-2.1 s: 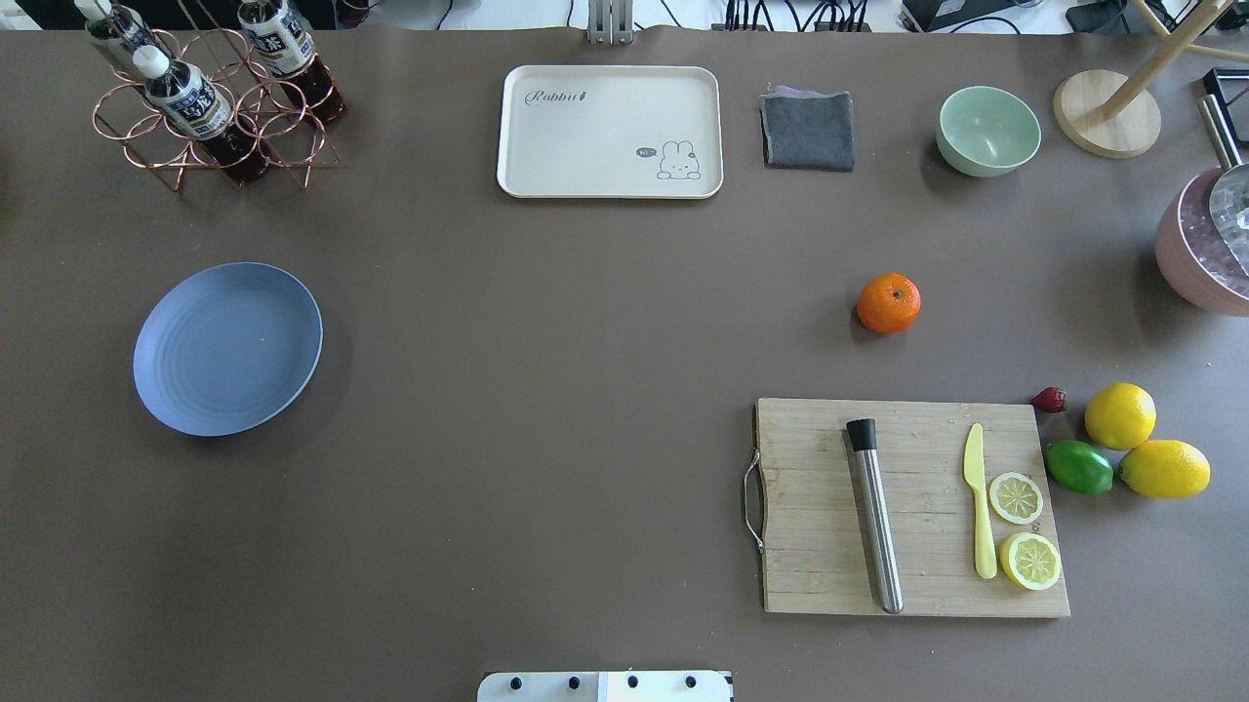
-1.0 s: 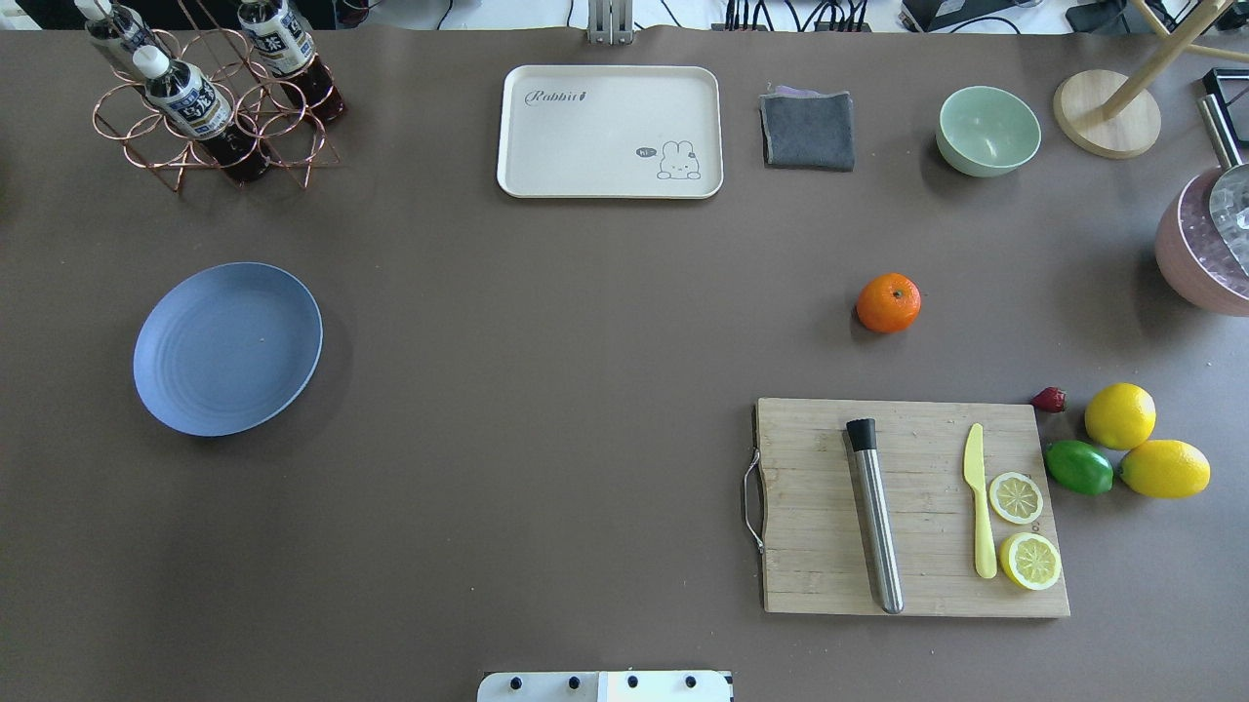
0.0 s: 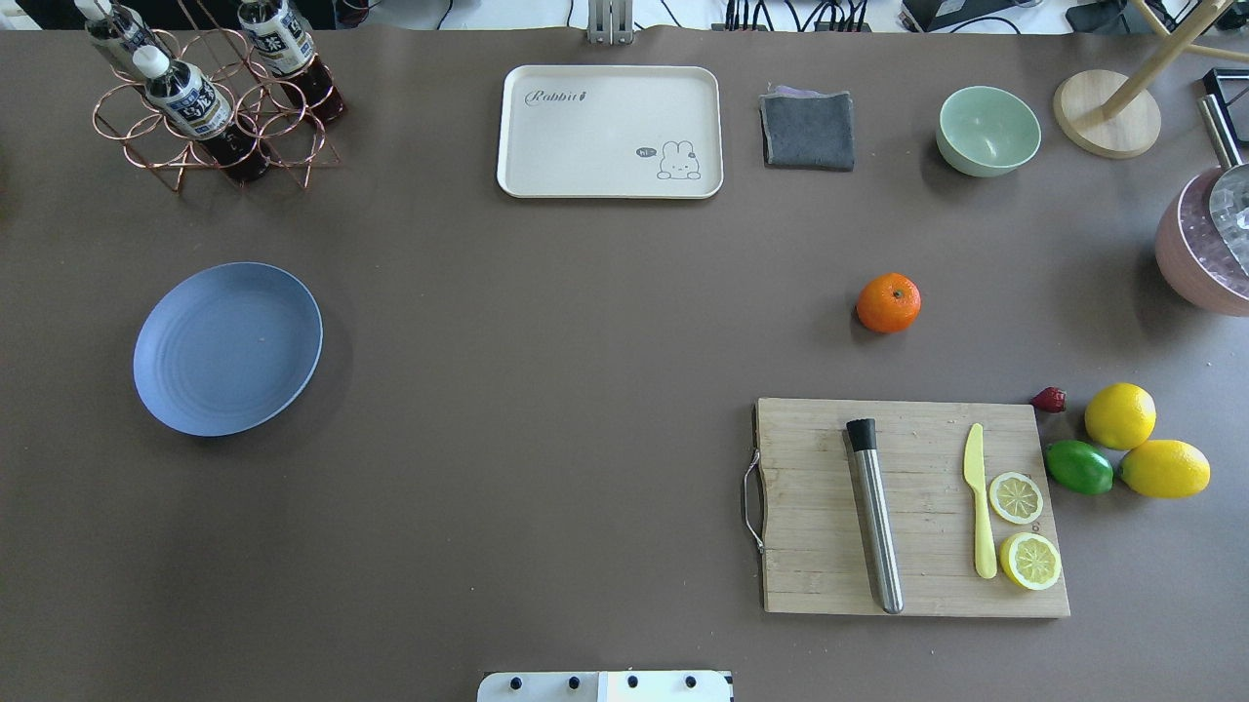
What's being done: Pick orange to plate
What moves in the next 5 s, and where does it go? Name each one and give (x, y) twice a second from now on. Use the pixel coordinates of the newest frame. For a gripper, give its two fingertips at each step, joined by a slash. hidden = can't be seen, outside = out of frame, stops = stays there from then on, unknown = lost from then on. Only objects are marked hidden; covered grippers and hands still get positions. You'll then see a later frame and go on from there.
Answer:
robot's left gripper: outside outside outside outside outside outside outside/(22, 286) (48, 309)/(103, 317) (98, 324)/(150, 334) (129, 339)/(180, 351) (152, 345)/(189, 355)
robot's right gripper: outside outside outside outside outside outside outside (1194, 231)/outside (1164, 236)/(1238, 248) (1158, 241)/(1232, 253) (1160, 245)/(1234, 258)

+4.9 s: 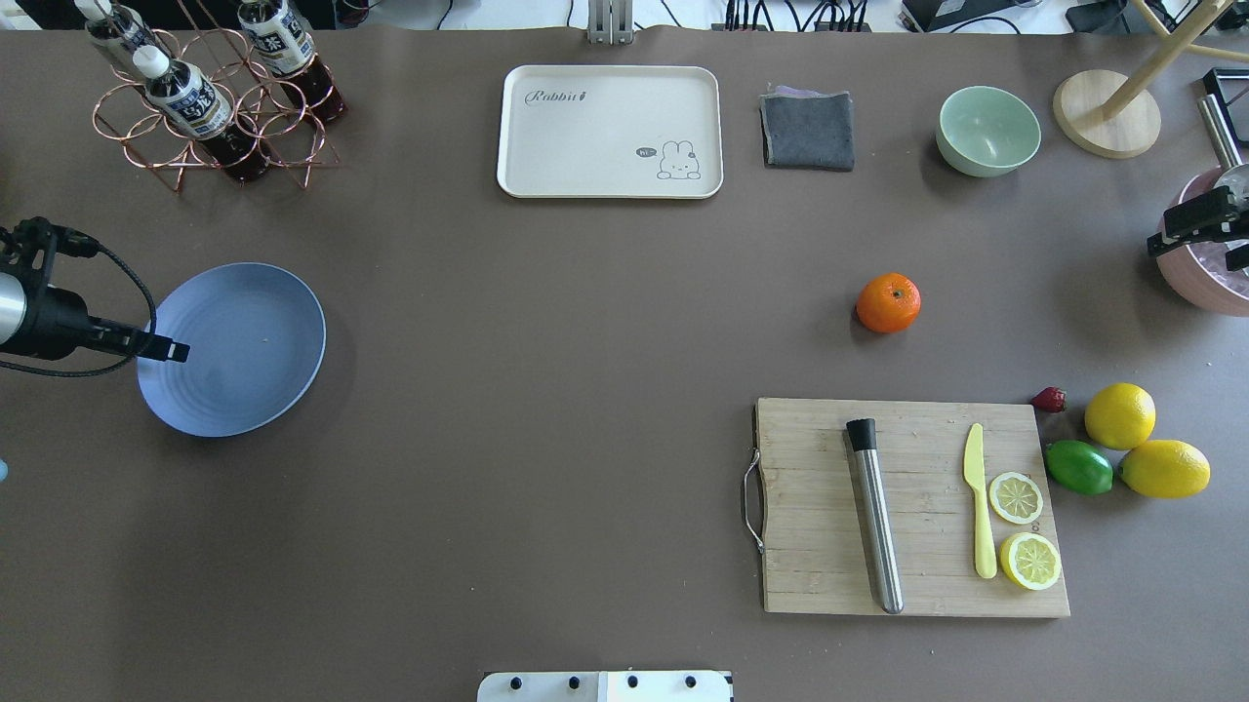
blue plate: (230, 349) (264, 351) (298, 343) (358, 313) (476, 335) (567, 366) (610, 383) stops
orange: (888, 302) (888, 302) (888, 302) (888, 302) (888, 302) (888, 302) (888, 302) (888, 302) (888, 302) (888, 302) (867, 283)
robot's left gripper: (146, 343)/(188, 354) (185, 346)/(191, 348) (221, 332)/(224, 332) (263, 312)/(265, 312) (379, 339)/(382, 339) (488, 380)/(491, 380) (517, 395)/(521, 395) (528, 398)/(534, 397) (507, 411)/(568, 399) (499, 410)/(568, 397) (498, 395)/(568, 382)
robot's right gripper: (1160, 245)/(1233, 257) (1162, 247)/(1236, 260) (1160, 245)/(1234, 257) (1131, 233)/(1205, 242) (1030, 215)/(1103, 223) (917, 229)/(988, 235) (870, 260)/(941, 265) (862, 279)/(932, 283) (865, 289)/(935, 292) (860, 295)/(925, 297) (848, 284)/(902, 286)

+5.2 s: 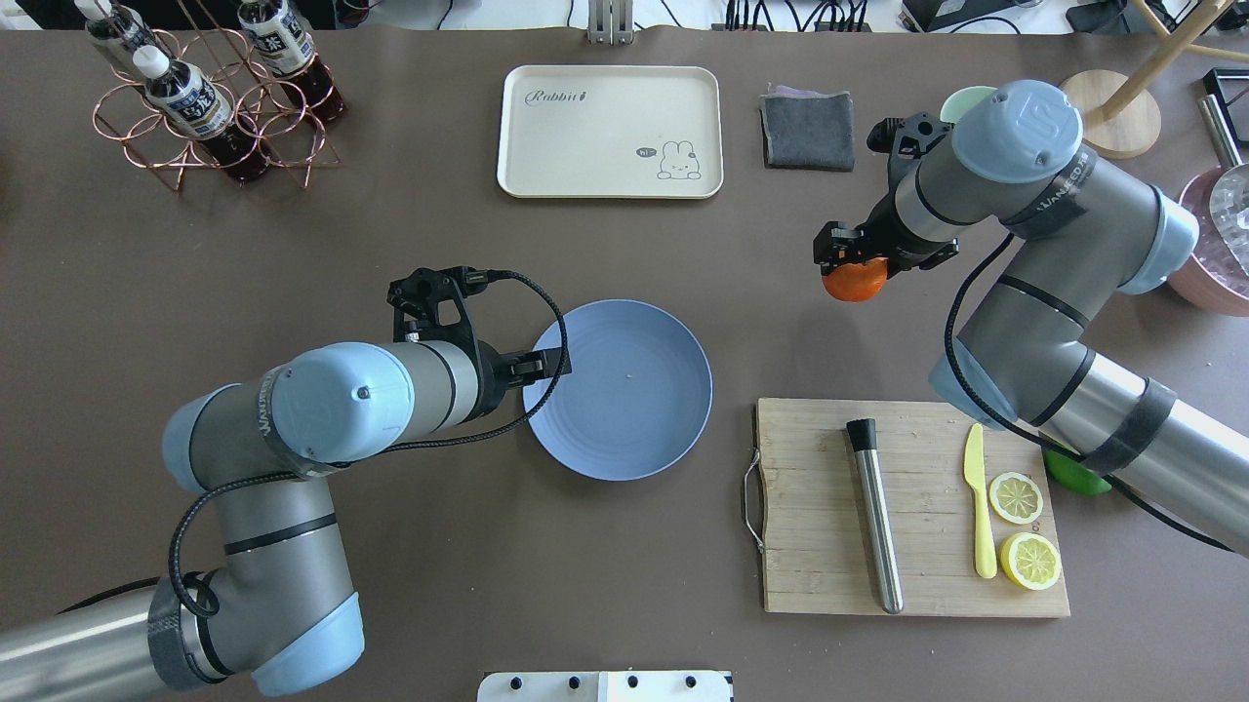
orange: (855, 271) (787, 298) (719, 324) (651, 351) (621, 371) (609, 374) stops
robot's left gripper: (485, 373)/(556, 361) (395, 320)/(473, 319) (281, 280)/(363, 294) (233, 308)/(314, 319) (210, 308)/(290, 313) (209, 306)/(288, 311) (188, 315)/(268, 321) (47, 304)/(132, 322) outside outside outside
robot's right gripper: (828, 265)/(883, 267) (753, 262)/(812, 265) (645, 311)/(707, 313) (618, 349)/(677, 348) (594, 369)/(651, 369) (567, 365)/(639, 371) (606, 318)/(683, 327) (799, 251)/(880, 249) (1060, 193)/(1138, 178) outside outside

